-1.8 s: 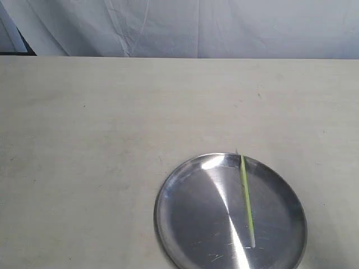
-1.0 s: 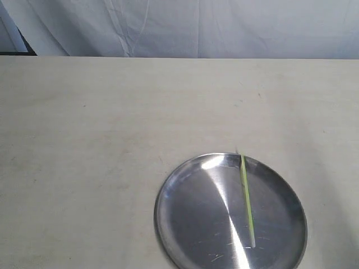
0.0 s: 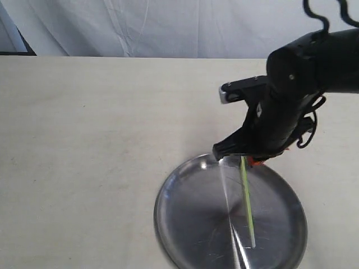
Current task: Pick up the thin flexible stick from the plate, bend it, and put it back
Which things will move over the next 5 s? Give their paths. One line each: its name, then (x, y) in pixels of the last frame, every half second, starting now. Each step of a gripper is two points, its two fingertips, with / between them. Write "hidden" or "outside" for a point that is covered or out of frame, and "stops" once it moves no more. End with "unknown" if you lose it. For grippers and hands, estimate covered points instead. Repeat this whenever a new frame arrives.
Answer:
thin green glow stick: (247, 201) (247, 201) (247, 201) (243, 199) (244, 187) (226, 161) (170, 173) (108, 196) (94, 196) (72, 210) (35, 236)
robot's left gripper: outside outside outside outside outside outside outside outside outside outside (7, 164)/outside
robot's right gripper: (249, 164)/(249, 164) (231, 175)/(245, 170) (229, 195)/(261, 184) (226, 198)/(253, 190) (235, 193)/(238, 192) (216, 147)/(219, 146) (157, 167)/(159, 166) (79, 209)/(82, 206) (81, 202)/(84, 198) (75, 200)/(78, 197) (11, 242)/(14, 238)

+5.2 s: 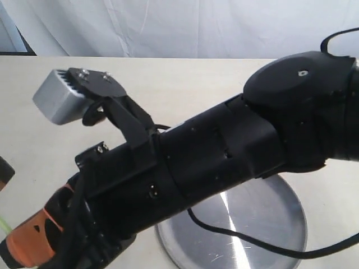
thin green glow stick: (20, 247) (15, 255) (24, 262) (27, 264) (20, 262) (12, 261) (11, 258) (13, 255) (16, 253) (24, 254) (30, 249)
robot's left gripper: (9, 167)/outside (4, 179)/(3, 181) (2, 177)/(1, 178) outside outside (3, 167)/outside outside outside outside (5, 185)/(3, 187) (17, 185)/(17, 187)
robot's right gripper: (4, 254)/(7, 250) outside outside/(15, 252) outside/(45, 261) outside outside/(6, 267) outside outside outside outside outside

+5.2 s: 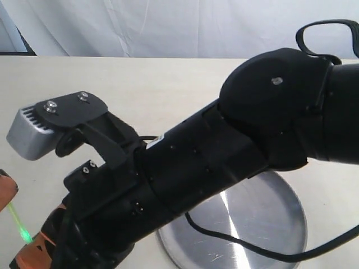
thin green glow stick: (33, 248) (50, 229) (68, 210) (84, 194) (88, 193) (108, 181) (169, 176) (217, 199) (215, 204) stops
robot's left gripper: (14, 182)/(14, 185) (27, 161)/(28, 163) (40, 143)/(41, 146) (76, 148)/(77, 150) (70, 125)/(72, 128) (59, 111)/(65, 116) (46, 117)/(66, 122) (46, 117)/(65, 122) (46, 117)/(65, 122) (57, 114)/(57, 114) outside
robot's right gripper: outside/(16, 268) (30, 242)/(33, 239) (52, 223)/(55, 220) (71, 221)/(73, 218) (82, 206)/(84, 203) (99, 220)/(101, 217) (209, 202)/(211, 200) (225, 227)/(227, 226) (214, 235)/(234, 219) (223, 181)/(223, 181) (298, 101)/(298, 101)

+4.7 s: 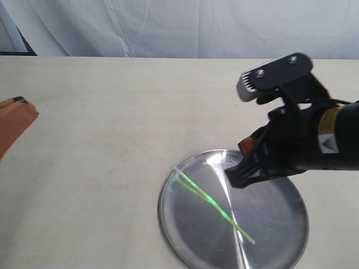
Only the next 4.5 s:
robot's left gripper: (32, 107)/(32, 107) outside outside stops
robot's right gripper: (241, 149)/(241, 149) (348, 75)/(348, 75) outside outside outside outside outside stops

